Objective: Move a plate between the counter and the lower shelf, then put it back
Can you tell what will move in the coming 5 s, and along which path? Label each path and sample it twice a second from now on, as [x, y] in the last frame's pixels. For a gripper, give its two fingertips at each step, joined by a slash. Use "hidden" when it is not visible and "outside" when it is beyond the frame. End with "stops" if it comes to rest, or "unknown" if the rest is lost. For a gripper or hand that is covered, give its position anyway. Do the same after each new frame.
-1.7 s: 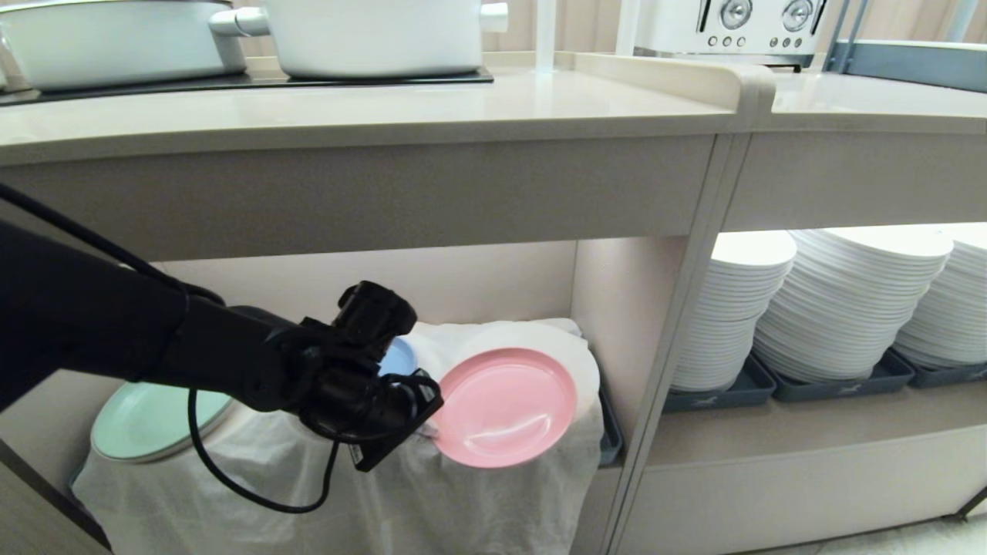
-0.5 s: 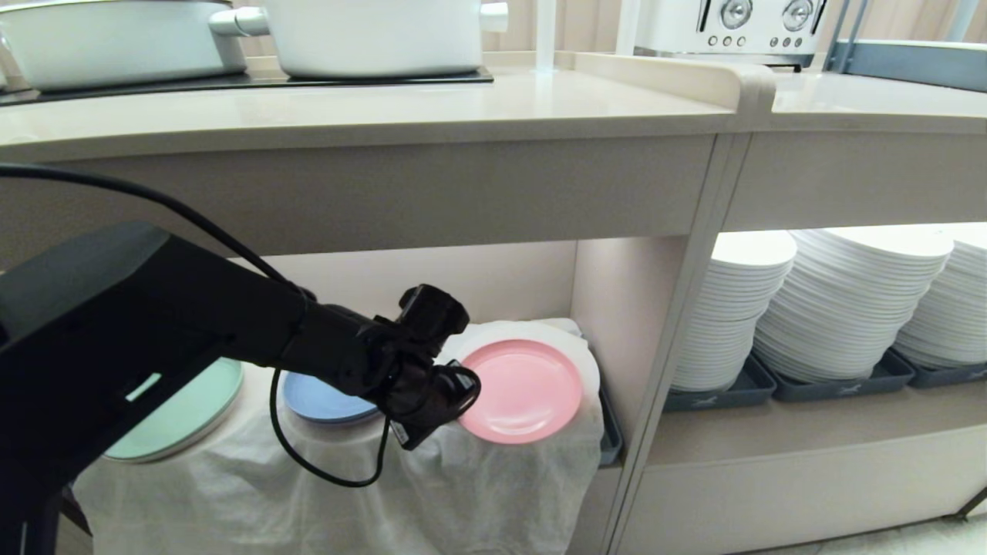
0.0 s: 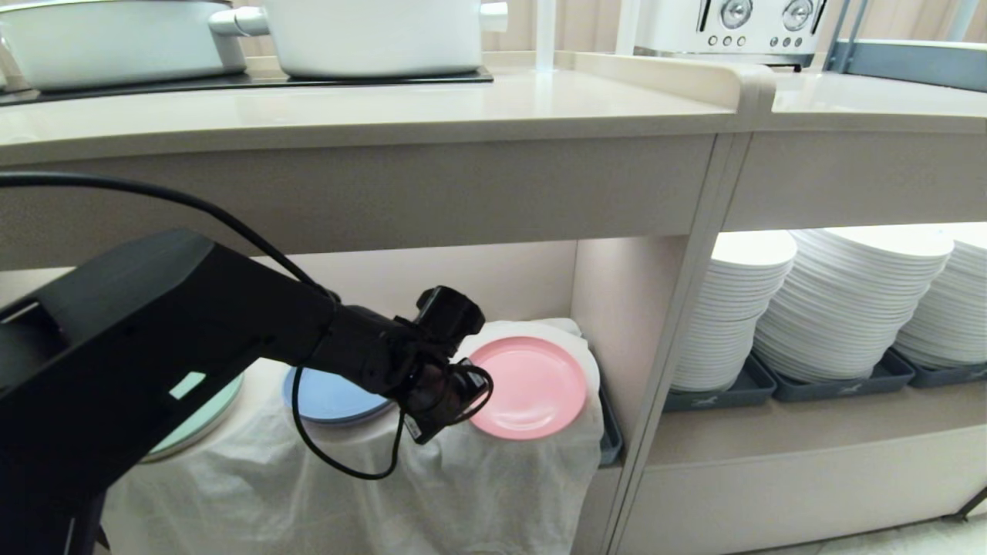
pink plate: [523, 388] [521, 380] [525, 376] [529, 372] [534, 372] stops
robot's left gripper: [464, 412]/[467, 410] [465, 404]/[467, 402] [469, 397]/[472, 395] [473, 395]/[476, 393] [479, 395]/[482, 393] [475, 403]/[489, 391] [464, 412]/[500, 380] [458, 413]/[502, 373] [459, 405]/[506, 361] [454, 403]/[501, 356] [469, 386]/[483, 373]

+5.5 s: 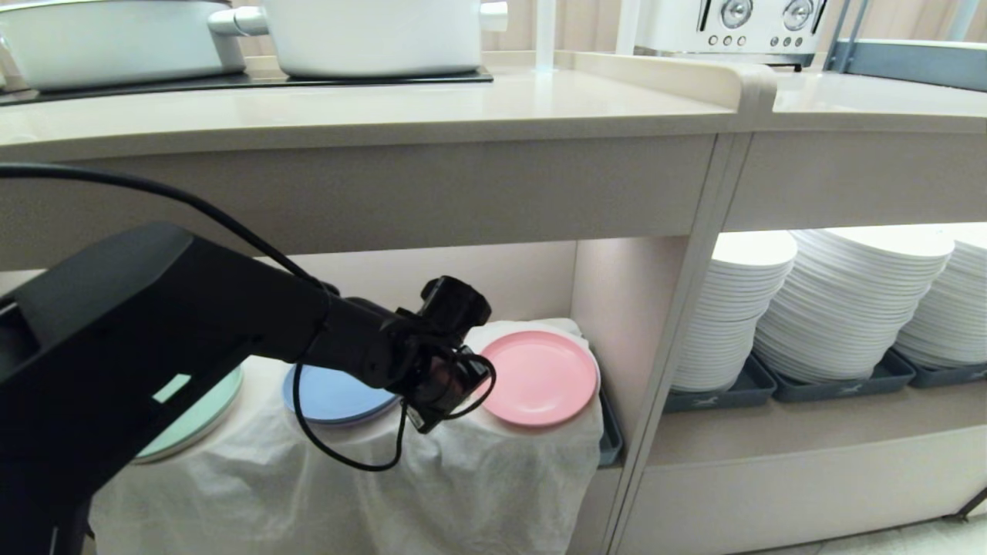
robot's left gripper: [464, 398]/[465, 397] [448, 414]/[450, 412] [421, 432]/[422, 430] [386, 461]/[388, 459] [324, 497]/[326, 495] [240, 500]/[243, 499] [197, 472]/[200, 470] [182, 473]/[186, 473] [137, 515]/[140, 515] outside outside

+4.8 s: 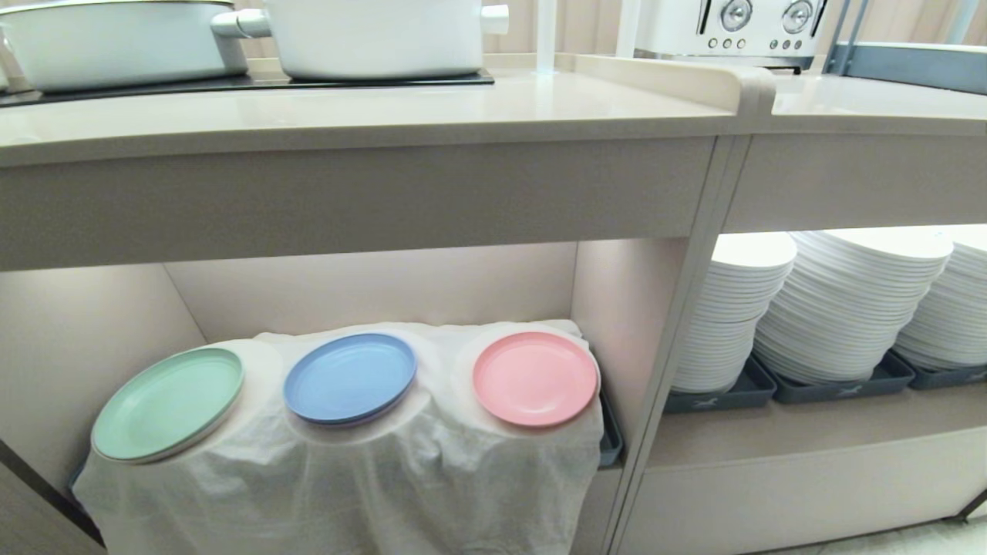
pink plate: [535, 378] [535, 378] [535, 378] [535, 378] [535, 378] [535, 378] [517, 378] [487, 378] [467, 379] stops

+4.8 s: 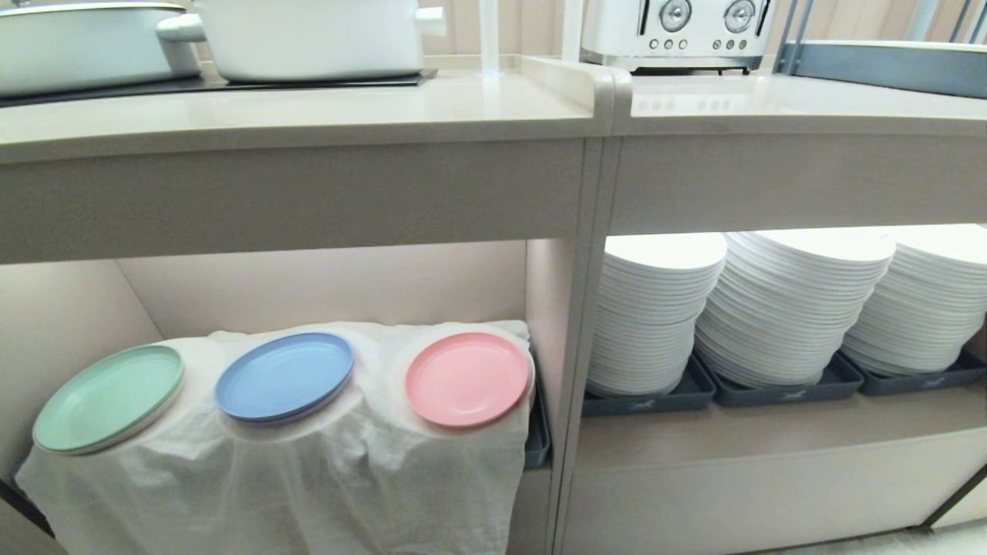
robot's left gripper: outside outside outside outside [301, 523]/[302, 524] [337, 498]/[339, 499] [356, 443]/[357, 443] [408, 424]/[410, 424] [408, 422]/[422, 422] [398, 416]/[443, 417] [400, 410]/[459, 405]

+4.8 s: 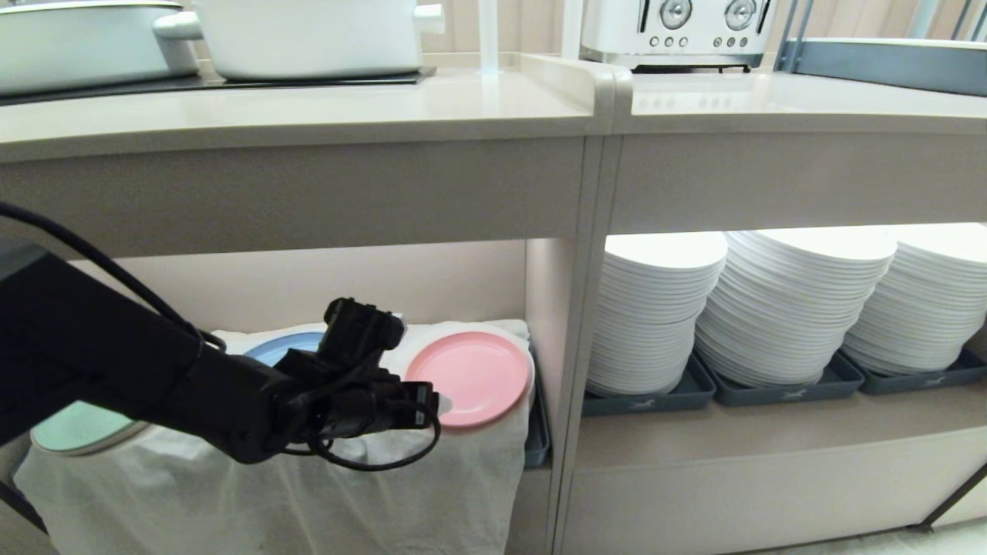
pink plate: [467, 379] [467, 379] [467, 379] [467, 379] [469, 378] [469, 378] [474, 374] [481, 370] [479, 375] [469, 392] [451, 422]
robot's left gripper: [397, 406]/[452, 403] [396, 406]/[458, 397] [400, 409]/[463, 392] [407, 399]/[468, 377] [410, 400]/[469, 378] [409, 398]/[467, 376] [422, 394]/[454, 382] [434, 389]/[441, 386] [432, 392]/[438, 390] [406, 417]/[413, 415] [383, 425]/[388, 424]

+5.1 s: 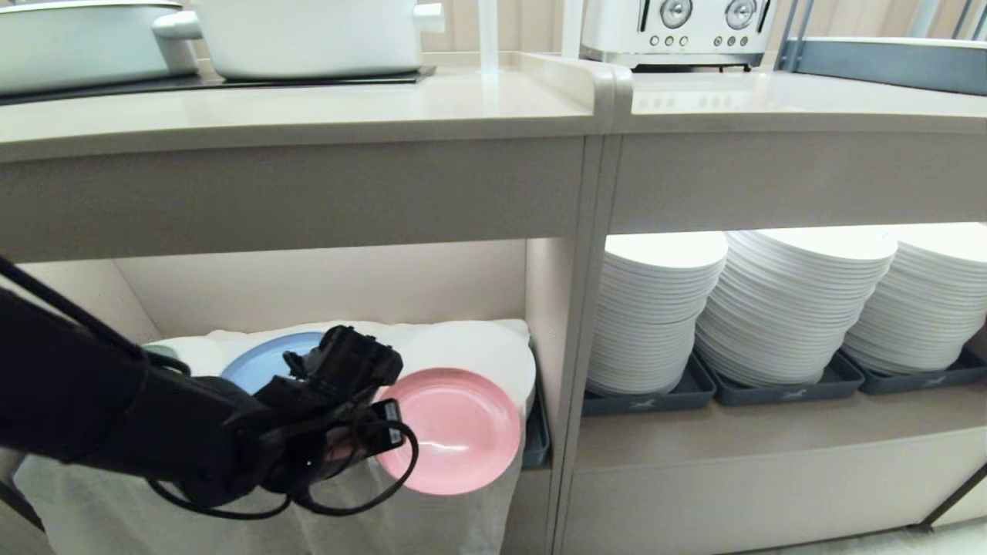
pink plate: [446, 432] [412, 463] [379, 476] [355, 510] [342, 533] [339, 538] [336, 542] [333, 546] stops
robot's left gripper: [373, 433]/[378, 431] [332, 457]/[337, 455] [294, 478]/[299, 476] [266, 513]/[271, 510] [251, 542]/[257, 539] outside outside outside outside stops

